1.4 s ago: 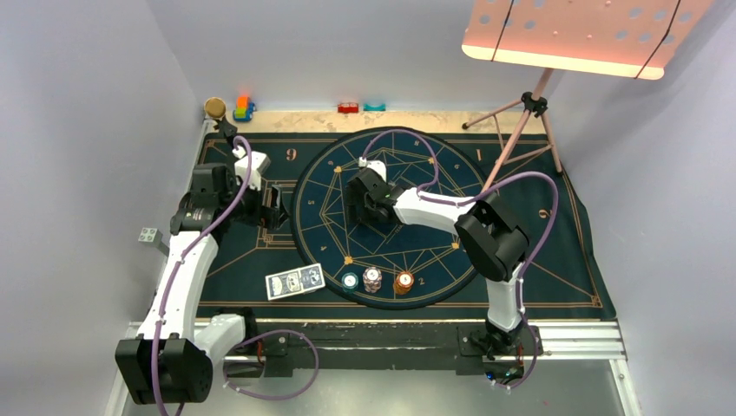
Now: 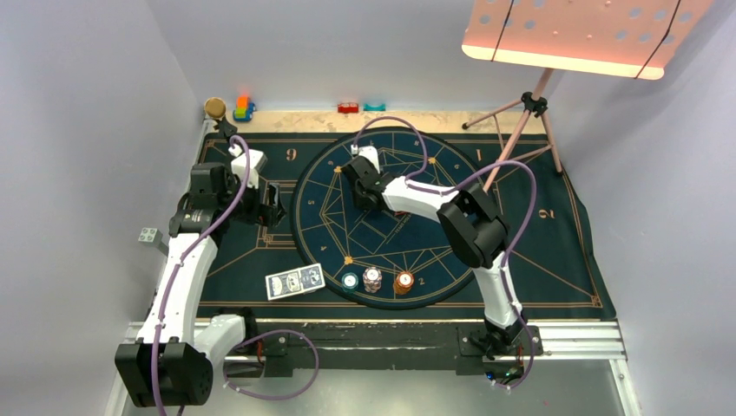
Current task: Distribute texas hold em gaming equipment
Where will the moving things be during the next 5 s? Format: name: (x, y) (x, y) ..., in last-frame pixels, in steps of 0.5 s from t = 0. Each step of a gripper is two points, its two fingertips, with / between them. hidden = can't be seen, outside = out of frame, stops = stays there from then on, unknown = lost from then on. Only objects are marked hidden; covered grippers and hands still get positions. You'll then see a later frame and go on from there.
yellow round blind button: hidden hidden (391, 192) (391, 192) hidden hidden hidden hidden hidden (392, 157) (392, 157)
red and black triangular marker: (404, 208) (404, 208) (404, 208) (405, 208) (407, 208) (410, 208) (412, 208) (415, 207) stops
right gripper: (362, 209)/(375, 206) (335, 222)/(347, 218) (306, 236)/(318, 230) (311, 230)/(329, 228) (343, 222)/(359, 220) (374, 213)/(390, 213) (385, 205)/(400, 204) (382, 188)/(394, 187) (384, 167)/(398, 166) (398, 192)/(416, 192) (405, 208)/(421, 207)

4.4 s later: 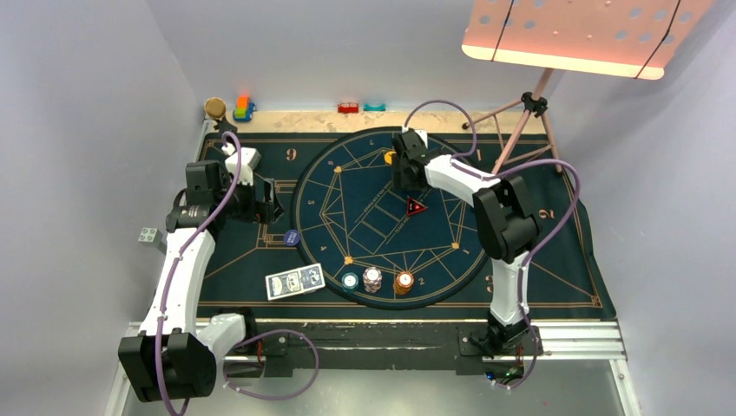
red and black triangular marker: (415, 207) (415, 207) (433, 233) (446, 252) (447, 254) hidden hidden hidden hidden hidden hidden
right gripper: (397, 190)/(415, 190) (401, 203)/(417, 202) (423, 227)/(438, 226) (434, 242)/(453, 243) (383, 228)/(405, 224) (350, 269)/(369, 258) (340, 283)/(358, 272) (342, 284)/(357, 274) (341, 282)/(355, 272) (329, 264)/(343, 254) (314, 239)/(329, 229)

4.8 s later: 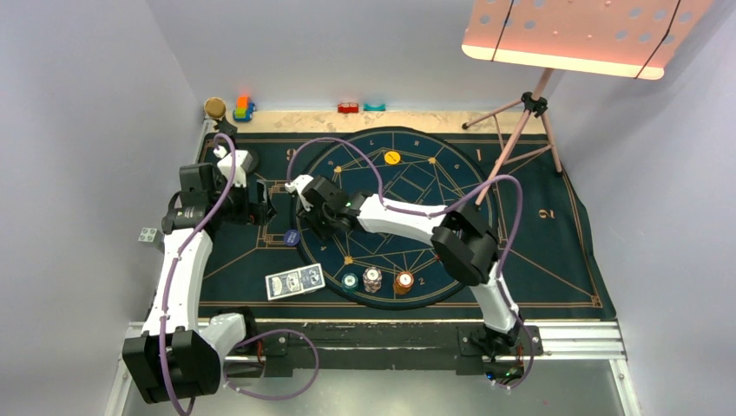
teal and white poker chips: (350, 280) (350, 280) (350, 280) (350, 280) hidden hidden hidden hidden hidden hidden (409, 169)
right gripper: (313, 236)/(327, 226) (318, 246)/(333, 235) (322, 256)/(340, 244) (328, 267)/(346, 254) (336, 279)/(353, 267) (343, 282)/(359, 271) (353, 246)/(368, 238) (362, 211)/(377, 205) (382, 179)/(396, 175) (399, 174)/(414, 170) (398, 173)/(418, 169)

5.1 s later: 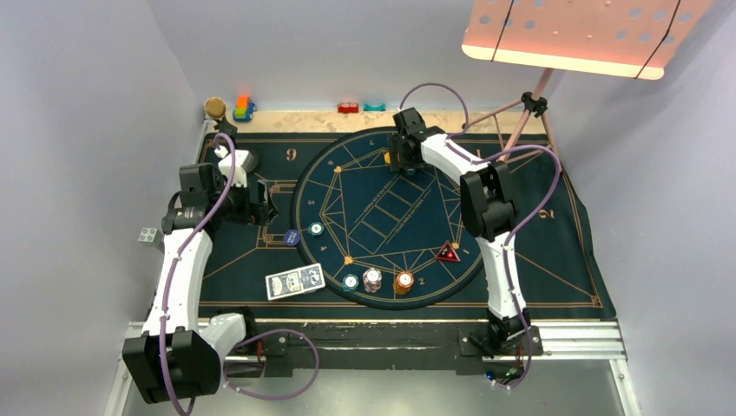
teal and white poker chips: (350, 282) (350, 282) (350, 282) (350, 282) hidden hidden hidden hidden (427, 254) stops
right gripper: (397, 172)/(419, 169) (370, 203)/(391, 197) (341, 270)/(360, 257) (338, 288)/(357, 276) (340, 288)/(357, 277) (343, 287)/(357, 278) (359, 280)/(373, 273) (385, 268)/(401, 263) (411, 255)/(428, 253) (405, 256)/(423, 252) (387, 261)/(406, 254)

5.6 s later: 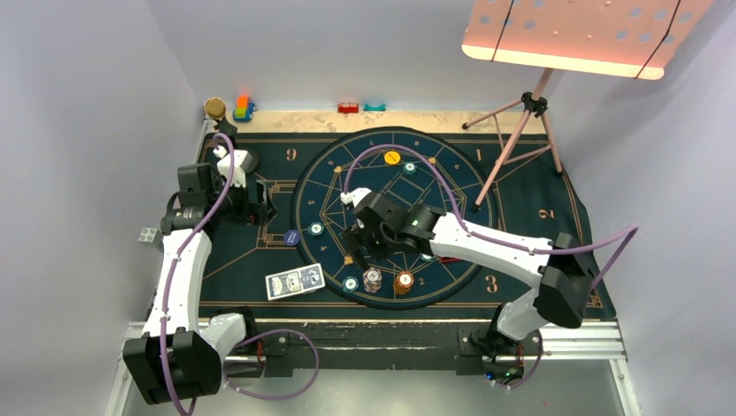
pink and white poker chips: (371, 276) (371, 276) hidden hidden hidden hidden hidden (320, 209) stops
right gripper: (363, 268)/(383, 256) (360, 284)/(381, 271) (365, 286)/(383, 275) (367, 284)/(382, 275) (366, 276)/(381, 267) (360, 254)/(375, 245) (345, 231)/(359, 224) (324, 219)/(339, 213) (311, 214)/(329, 207) (318, 222)/(340, 212) (345, 241)/(366, 229)

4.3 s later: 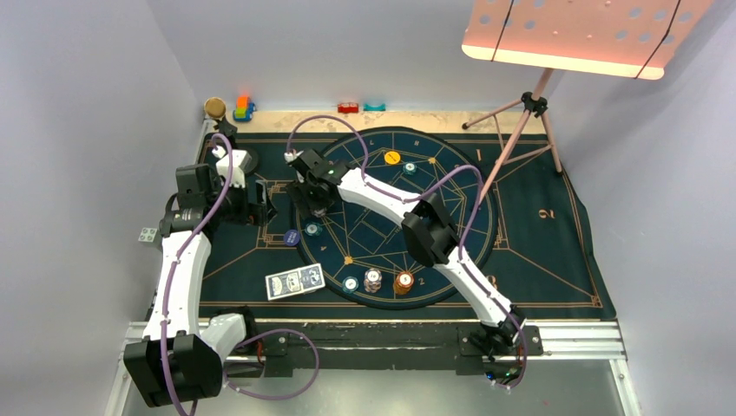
pink and white poker chips: (373, 278) (373, 278) (373, 278) (373, 278) (373, 278) (373, 278) (376, 246) (380, 209) (384, 175) (384, 175) hidden
right gripper: (307, 215)/(330, 206) (334, 234)/(356, 223) (351, 252)/(371, 240) (358, 269)/(377, 258) (365, 285)/(383, 274) (368, 283)/(382, 275) (371, 249)/(385, 242) (373, 211)/(389, 206) (376, 176)/(392, 172) (372, 175)/(394, 171) (361, 196)/(383, 190)

